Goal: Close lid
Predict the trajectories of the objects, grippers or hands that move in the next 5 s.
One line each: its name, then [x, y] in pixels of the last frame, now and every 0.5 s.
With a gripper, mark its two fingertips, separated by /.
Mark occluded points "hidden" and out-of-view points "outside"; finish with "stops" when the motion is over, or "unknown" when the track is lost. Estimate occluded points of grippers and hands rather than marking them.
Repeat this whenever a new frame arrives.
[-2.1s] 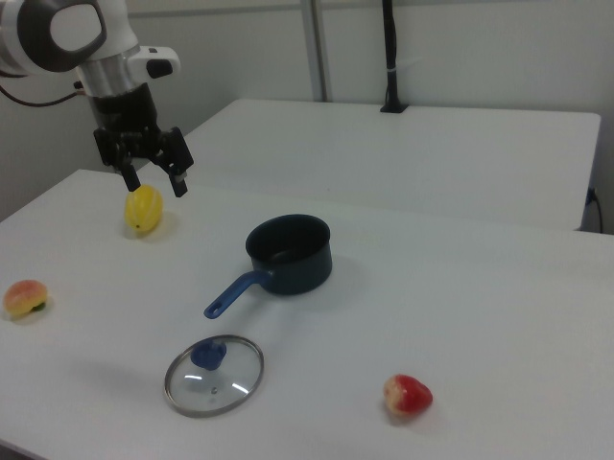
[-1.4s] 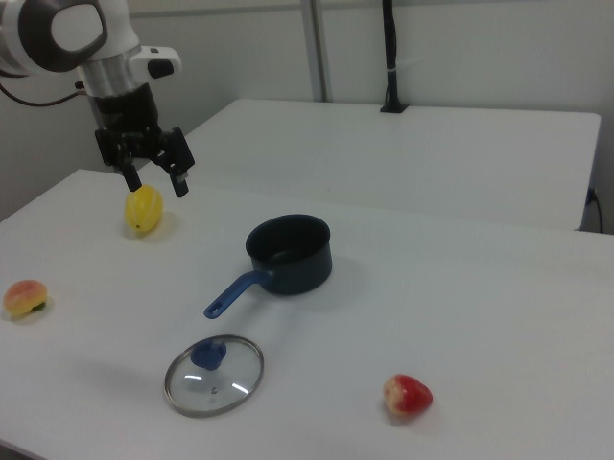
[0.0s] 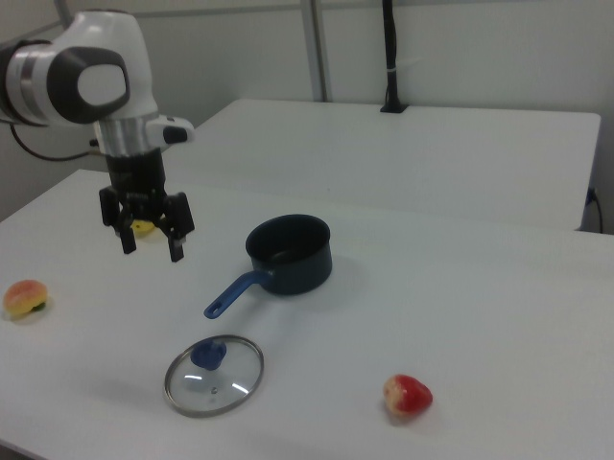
glass lid with blue knob: [214, 376] [214, 376] [214, 376] [214, 376] [214, 376] [215, 376] [217, 377] [225, 380] [238, 383] [254, 337] [271, 274]
gripper: [177, 260]/[133, 254] [182, 312]/[139, 303] [206, 333]/[164, 324] [223, 344]/[183, 333] [226, 352]/[186, 340] [228, 359]/[188, 347] [231, 364]/[197, 356] [229, 365]/[201, 358] [241, 372]/[213, 365] [288, 348]/[256, 342] [292, 273]/[261, 264]

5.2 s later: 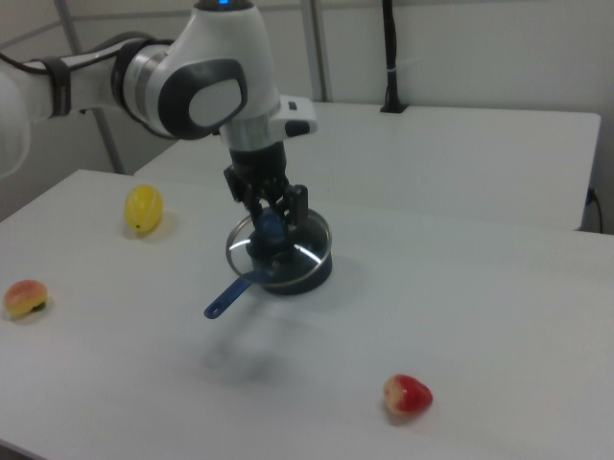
glass lid with blue knob: [279, 246] [278, 231] [277, 216] [278, 218] [280, 225] [282, 229] [283, 231] stops
gripper: [290, 241]/[261, 229] [281, 210]/[261, 196] [279, 209]/[262, 194] [282, 214]/[265, 200] [282, 224]/[266, 210] [286, 226]/[269, 213] [287, 228]/[270, 216] [287, 231]/[270, 218] [289, 231]/[267, 215] [289, 215]/[264, 197] [247, 190]/[221, 173]

